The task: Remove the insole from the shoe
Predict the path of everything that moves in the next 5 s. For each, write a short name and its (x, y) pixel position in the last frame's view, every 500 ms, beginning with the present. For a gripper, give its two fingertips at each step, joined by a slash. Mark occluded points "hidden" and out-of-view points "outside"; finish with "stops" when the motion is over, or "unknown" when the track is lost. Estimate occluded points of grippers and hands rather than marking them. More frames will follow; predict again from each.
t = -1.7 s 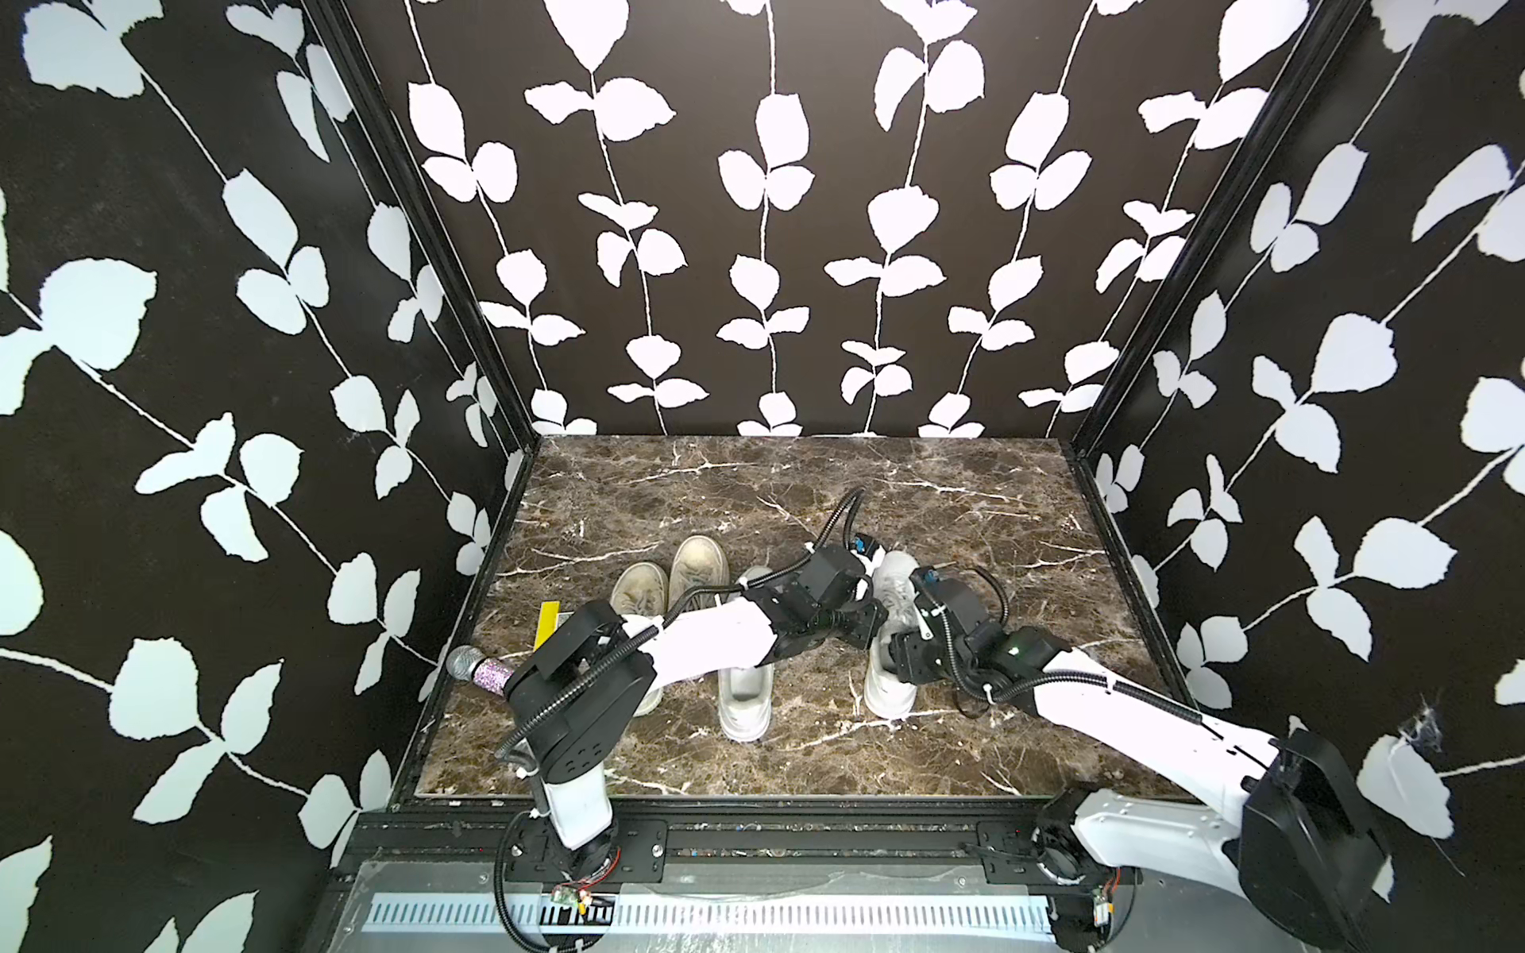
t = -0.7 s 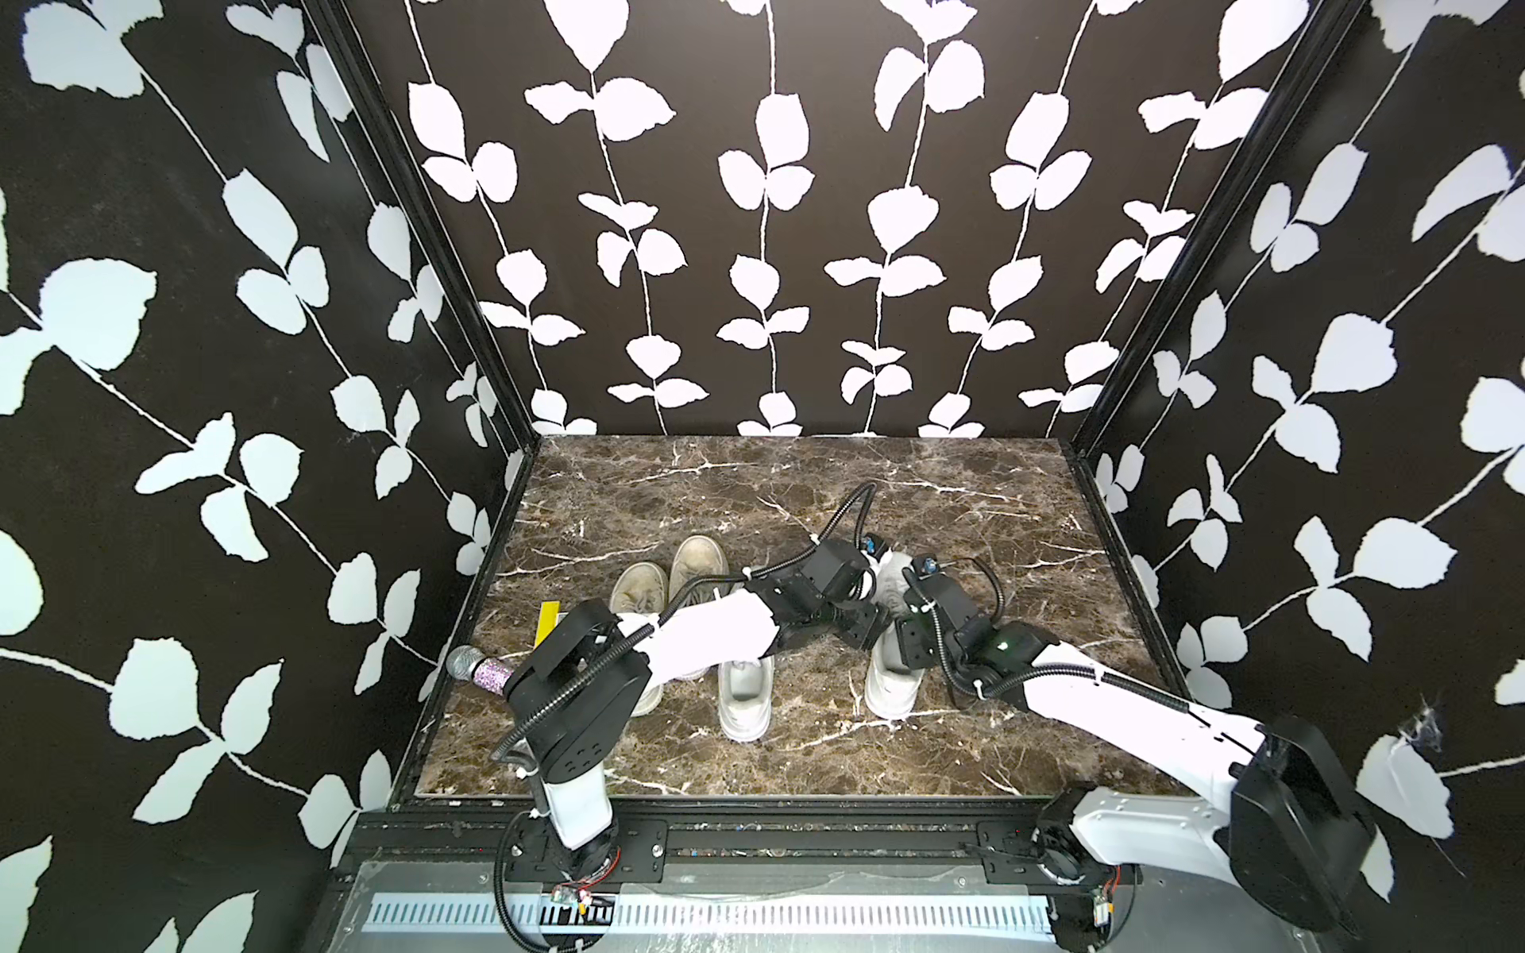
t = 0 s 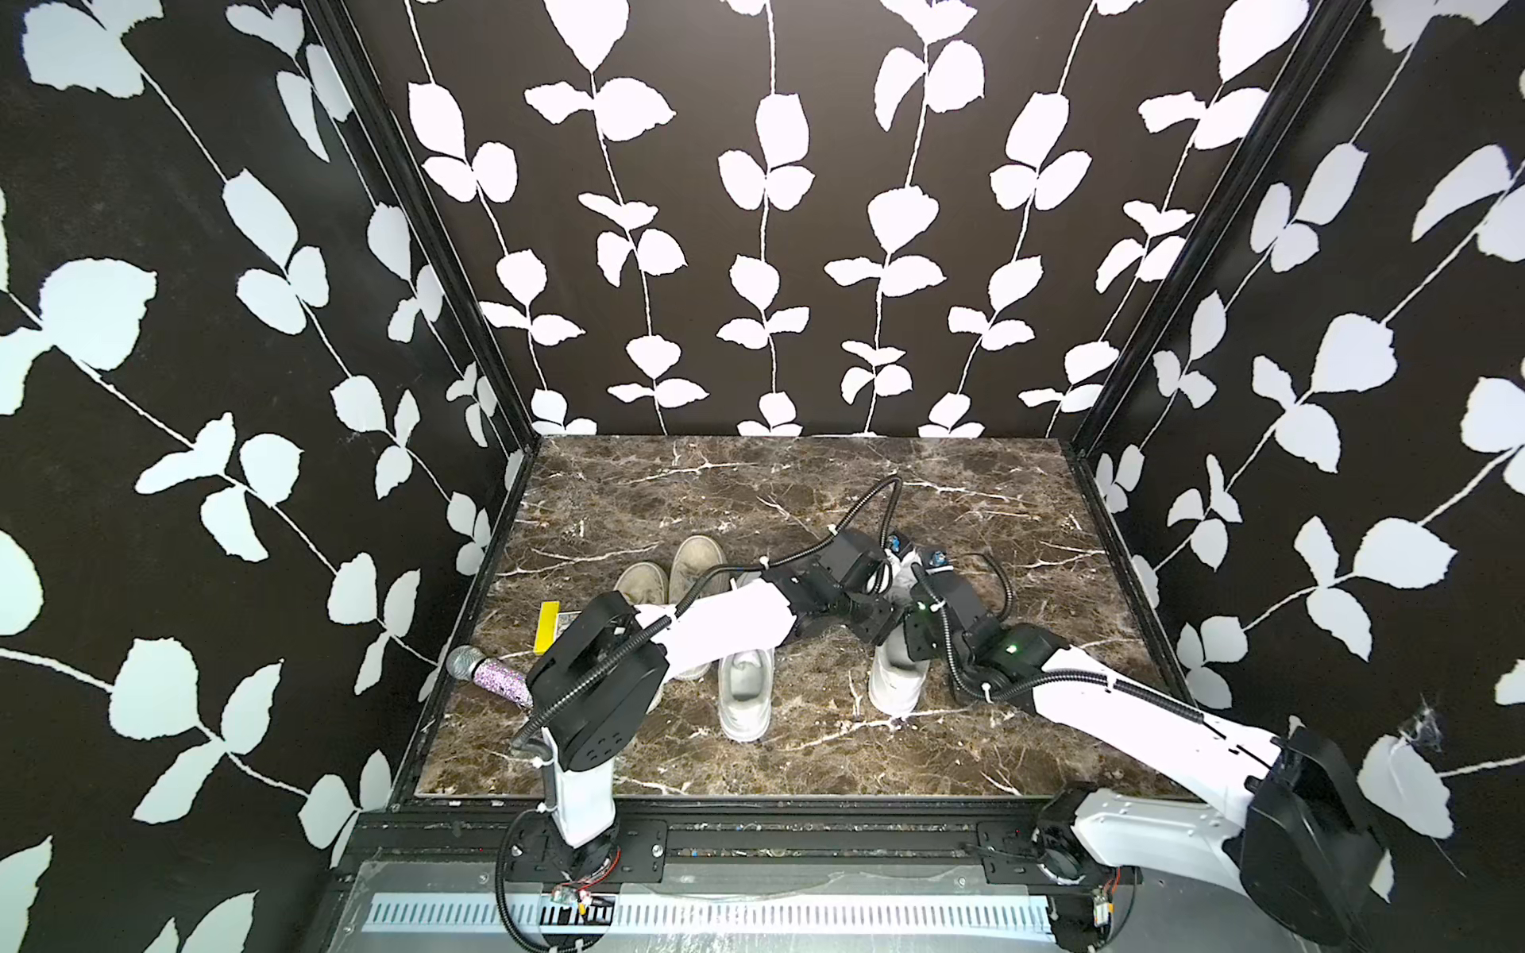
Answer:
robot's left gripper: (877, 594)/(905, 620) (888, 598)/(902, 611) (893, 598)/(898, 602) (887, 597)/(892, 600) (875, 594)/(880, 597) (870, 591)/(874, 593) (874, 599)/(878, 601) stops
robot's right gripper: (911, 613)/(933, 609) (911, 607)/(933, 605) (895, 638)/(918, 637) (883, 621)/(905, 625) (872, 615)/(896, 618) (871, 616)/(888, 618) (893, 623)/(897, 624) (898, 623)/(900, 623) (897, 623)/(899, 624) (892, 617)/(893, 618) (903, 623)/(911, 626)

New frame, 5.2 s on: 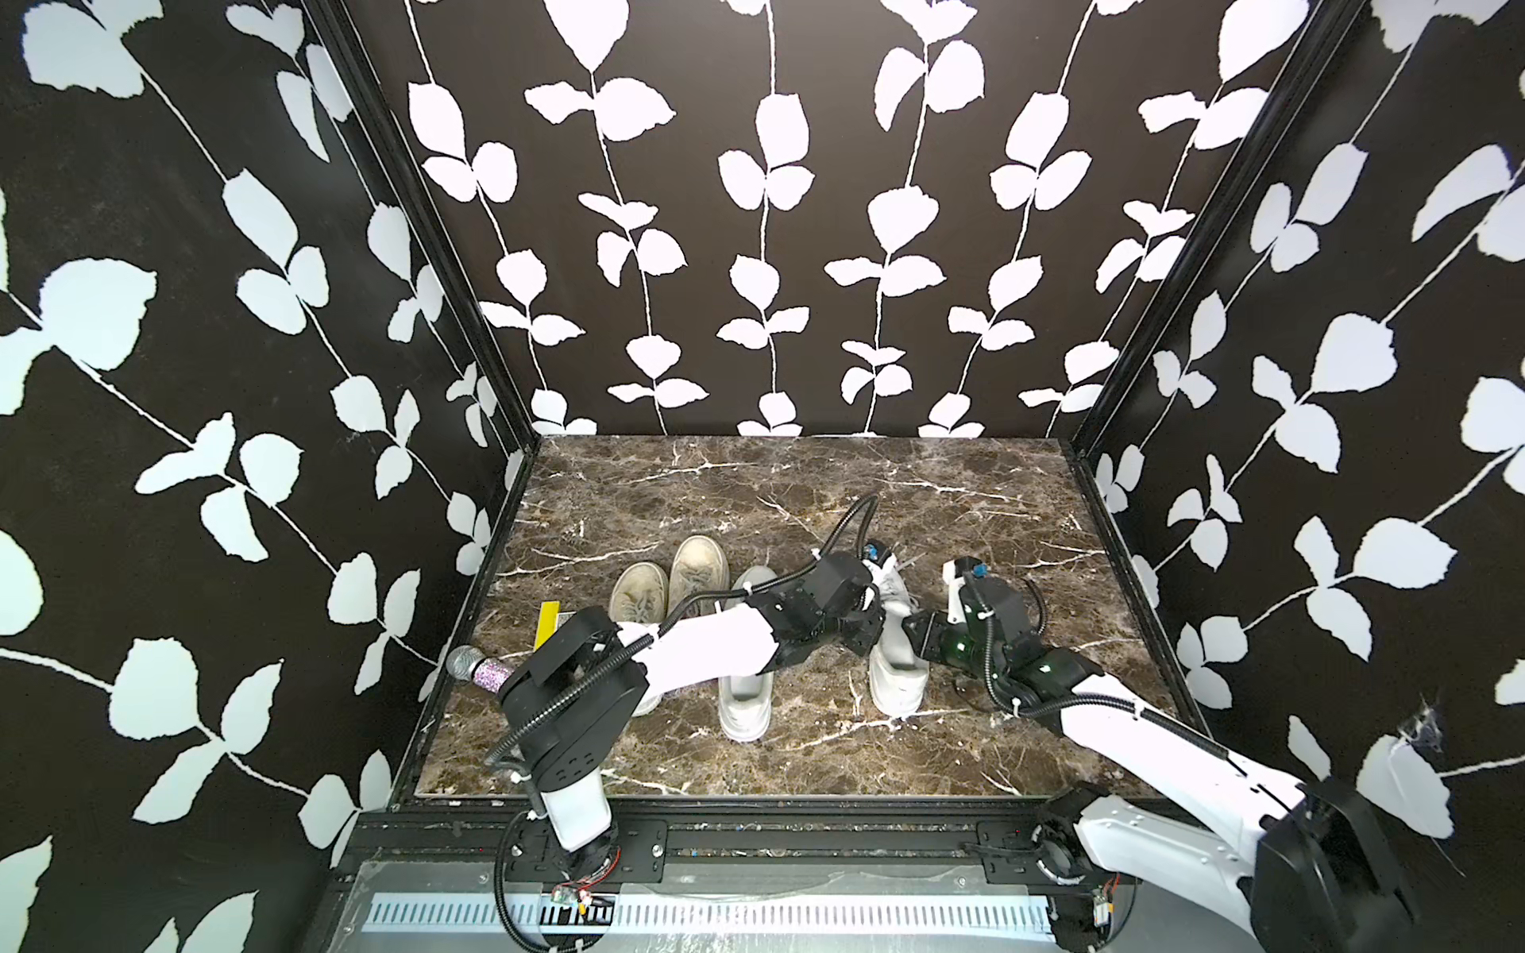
white sneaker: (891, 631) (889, 631) (889, 631) (889, 631) (892, 627) (893, 621) (893, 617) (893, 617) (892, 613) (879, 602) (873, 598)
robot's left gripper: (873, 607)/(883, 614) (887, 593)/(911, 626) (893, 600)/(905, 634) (896, 598)/(900, 611) (900, 599)/(901, 600) (894, 590)/(895, 591) (882, 583)/(896, 598) (859, 598)/(886, 620) (867, 606)/(876, 612) (863, 602)/(865, 604) (858, 600)/(860, 601)
robot's right gripper: (905, 622)/(917, 625) (928, 623)/(944, 627) (955, 627)/(974, 633) (938, 633)/(957, 638) (901, 621)/(917, 626) (883, 619)/(898, 624) (878, 614)/(893, 618) (876, 615)/(891, 618) (867, 615)/(882, 617) (857, 609)/(874, 611) (859, 608)/(870, 610)

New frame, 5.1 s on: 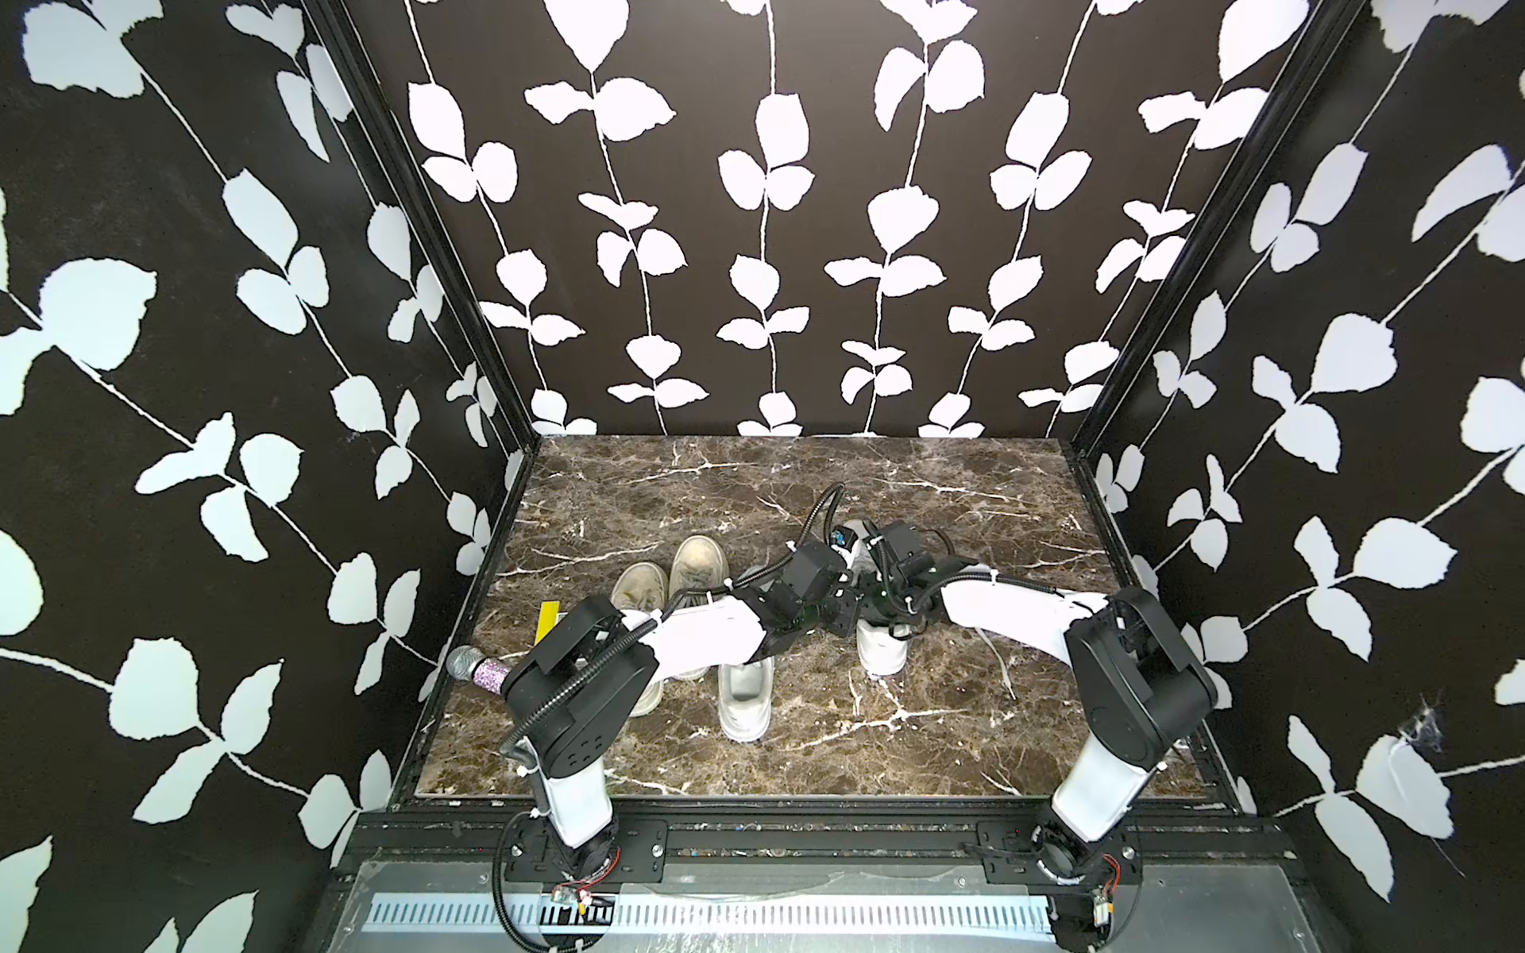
white sneaker: (872, 598) (887, 617) (896, 623) (901, 619) (905, 615) (910, 610) (917, 609) (931, 617) (929, 614) (926, 607) (922, 600)
white insole: hidden hidden (898, 627) (901, 624) (905, 620) (910, 615) (917, 614) (929, 622) (926, 619) (923, 613) (920, 608)
robot's left gripper: (857, 600)/(859, 601) (864, 612)/(866, 613) (868, 617)/(870, 618) (871, 613)/(872, 614) (872, 616)/(874, 617) (869, 606)/(883, 616) (867, 603)/(891, 619) (890, 607)/(892, 608) stops
robot's right gripper: (862, 608)/(869, 609) (881, 620)/(883, 621) (887, 621)/(888, 622) (892, 616)/(893, 616) (899, 615)/(900, 616) (896, 607)/(897, 608) (896, 606)/(897, 607) (905, 608)/(905, 609) (902, 610)/(903, 610) (896, 603)/(897, 604) (903, 597)/(904, 598)

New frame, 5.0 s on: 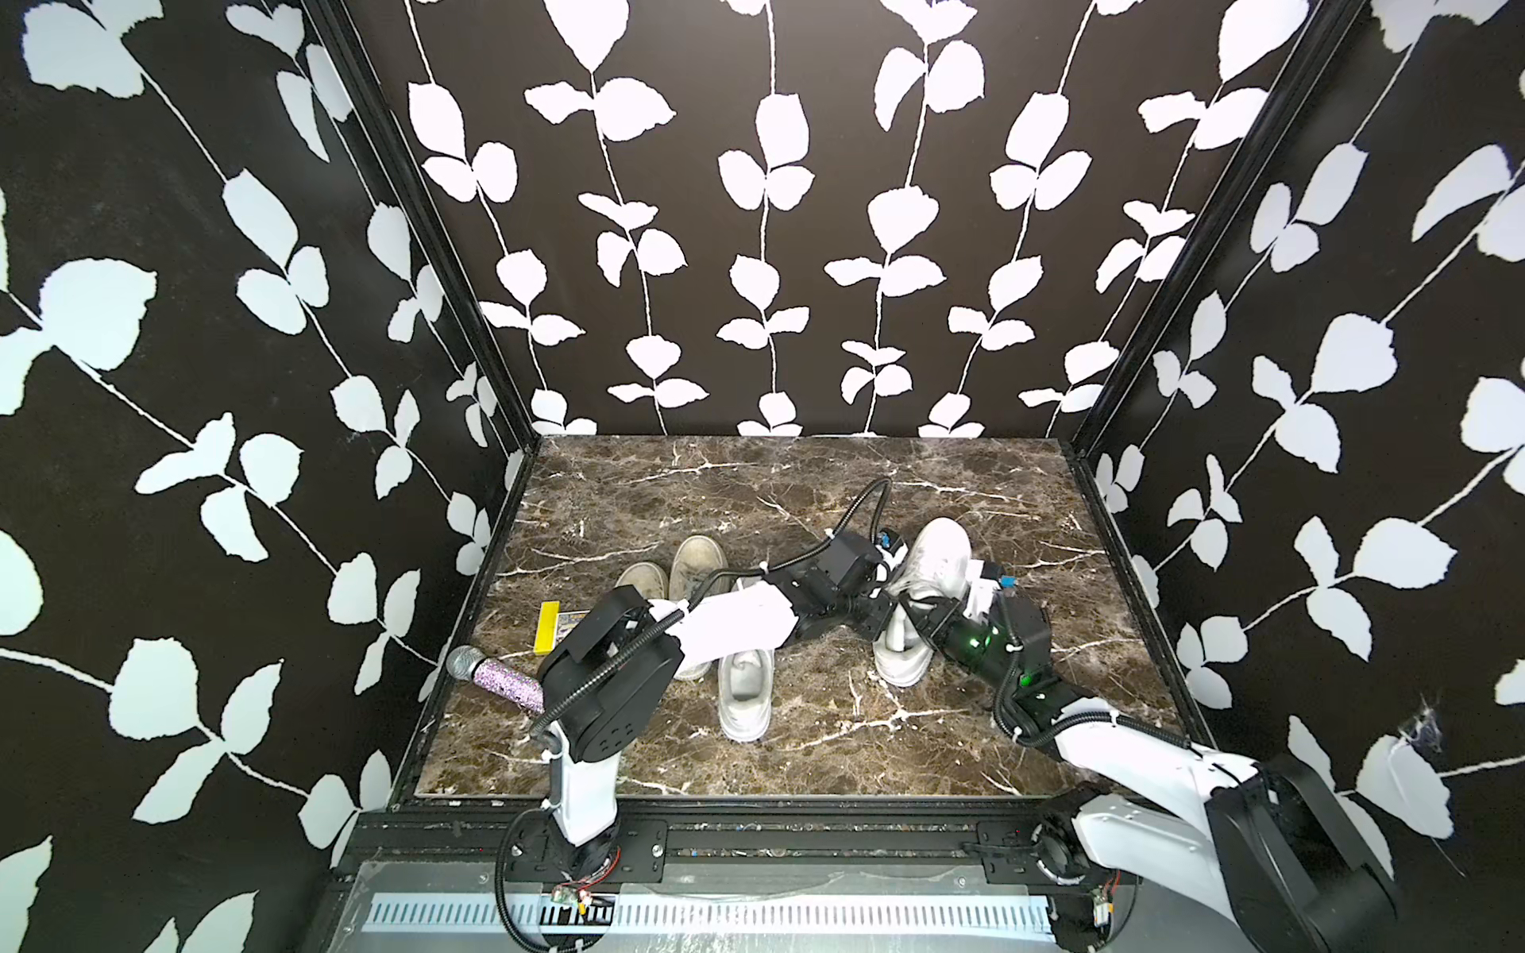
white sneaker: (922, 600) (924, 603) (915, 608) (908, 606) (903, 608) (898, 610) (898, 606) (880, 589) (861, 572) (846, 543) (827, 500)
white insole: (920, 608) (920, 610) (913, 612) (906, 611) (900, 610) (896, 612) (893, 609) (884, 598) (875, 589) (896, 574) (932, 572)
robot's left gripper: (884, 601)/(886, 603) (882, 600)/(884, 601) (882, 610)/(884, 611) (875, 611)/(877, 612) (874, 612)/(876, 613) (872, 613)/(874, 615) (865, 605)/(867, 606) (850, 592)/(852, 593) (836, 576)/(838, 577) (817, 535)/(820, 536) (809, 492)/(811, 492)
robot's right gripper: (903, 597)/(904, 598) (902, 599)/(903, 599) (890, 605)/(892, 607) (884, 613)/(890, 615) (871, 614)/(881, 618) (870, 625)/(872, 625) (875, 618)/(877, 619) (873, 603)/(874, 603) (881, 600)/(882, 600) (890, 602)/(891, 602) (926, 603)/(927, 603)

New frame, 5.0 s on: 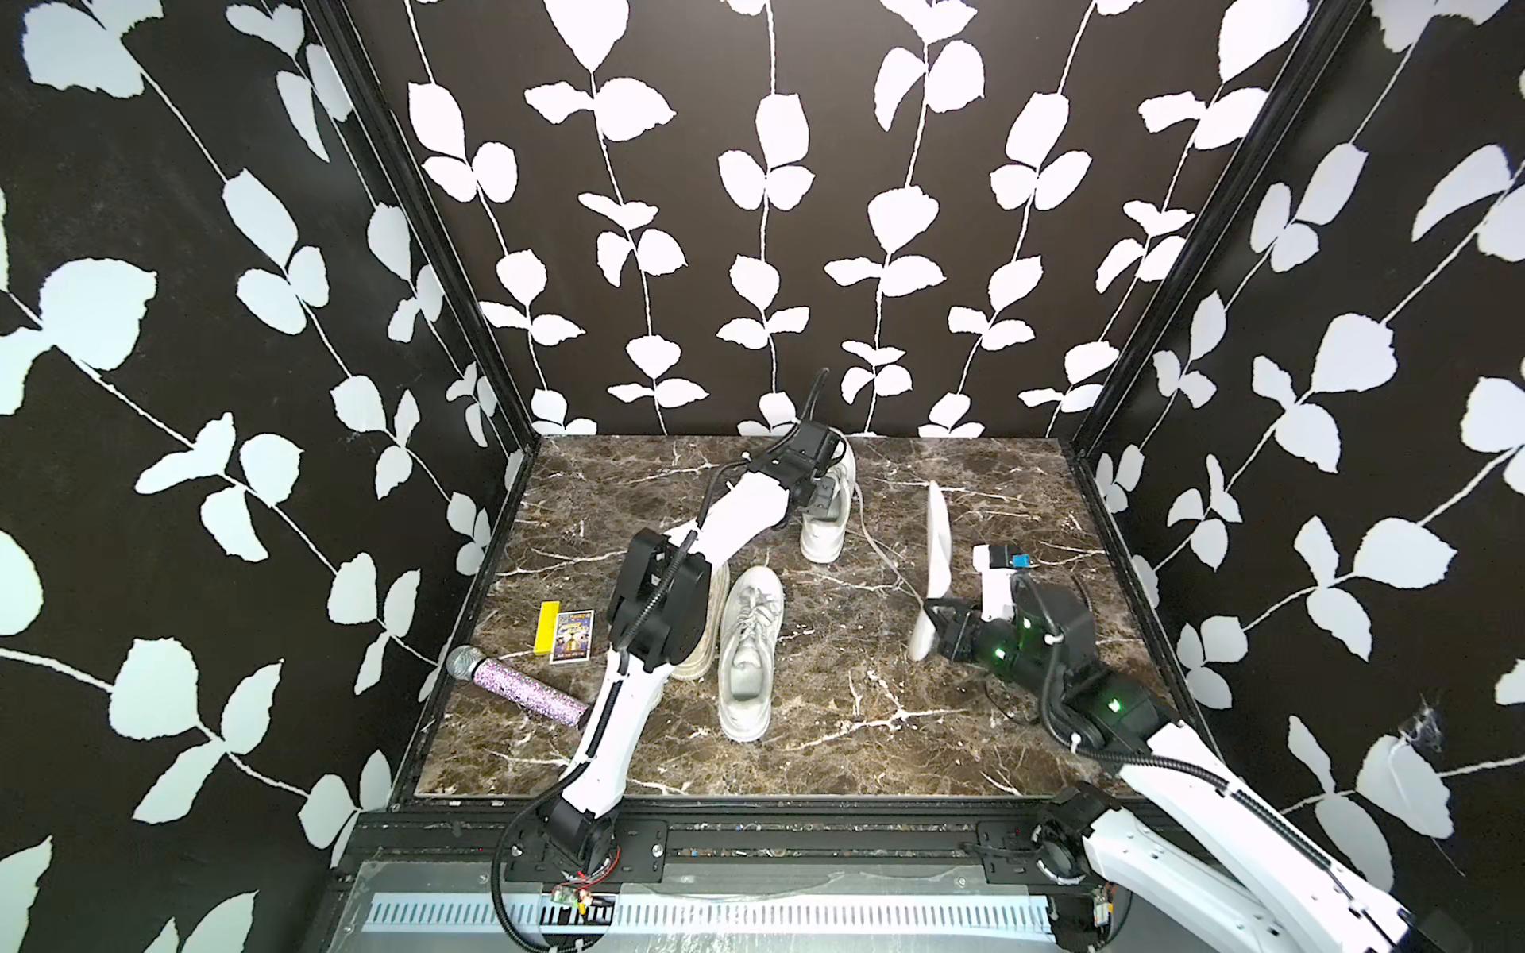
white sneaker: (827, 500) (843, 496) (848, 496) (850, 496) (874, 508) (865, 522) stops
white insole: (932, 572) (979, 581) (1001, 608) (1001, 620) stops
white sneaker: (748, 653) (748, 653) (748, 653) (748, 653) (748, 653) (748, 653) (748, 653) (748, 653) (758, 652) (809, 666) (840, 680)
robot's left gripper: (809, 492)/(811, 492) (826, 486)/(828, 487) (834, 489)/(836, 488) (838, 490)/(840, 490) (856, 508)/(868, 503) (808, 518)/(848, 514) (750, 567)/(799, 577) (697, 646)/(734, 655) (731, 665)/(741, 668) (785, 664)/(787, 666) (812, 673)/(814, 675)
robot's right gripper: (926, 603)/(927, 603) (968, 601)/(970, 601) (995, 623)/(997, 624) (979, 616)/(1025, 624) (978, 601)/(1041, 620) (966, 604)/(1025, 622) (932, 619)/(988, 625) (903, 636)/(958, 638) (893, 642)/(947, 643) (885, 641)/(935, 643) (886, 647)/(913, 647)

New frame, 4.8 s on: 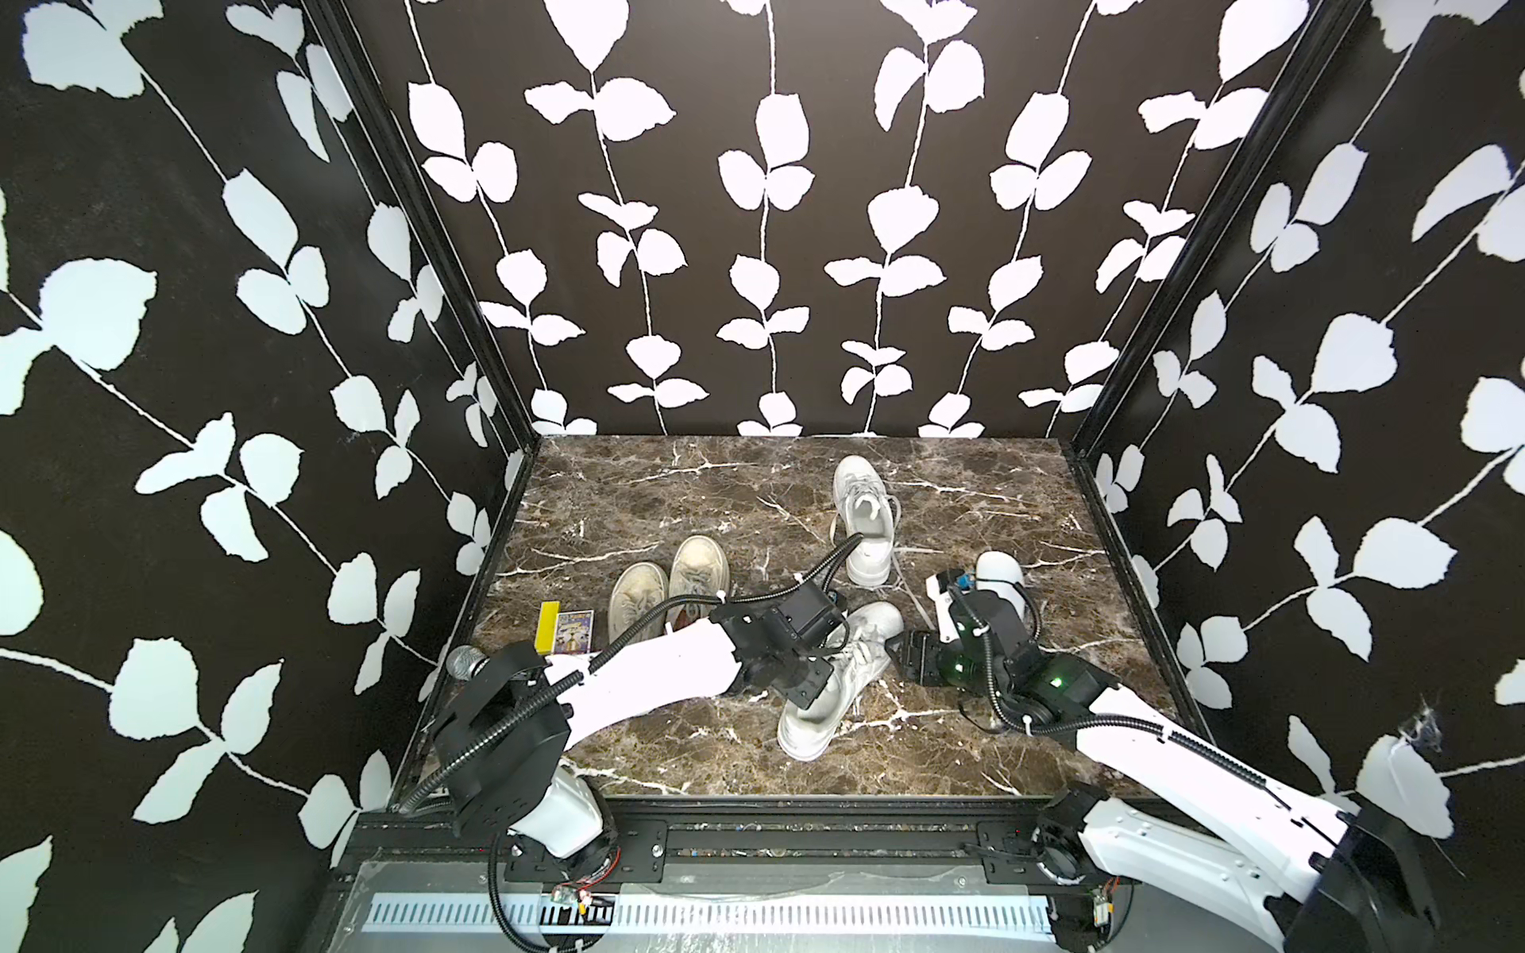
robot's right gripper: (886, 645)/(922, 646) (876, 658)/(902, 656) (870, 645)/(891, 642) (878, 654)/(897, 651) (883, 669)/(887, 667) (901, 639)/(903, 639) (909, 651)/(911, 650) (897, 669)/(909, 666) (909, 662)/(911, 662) (952, 626)/(954, 626) (1001, 598)/(1003, 598)

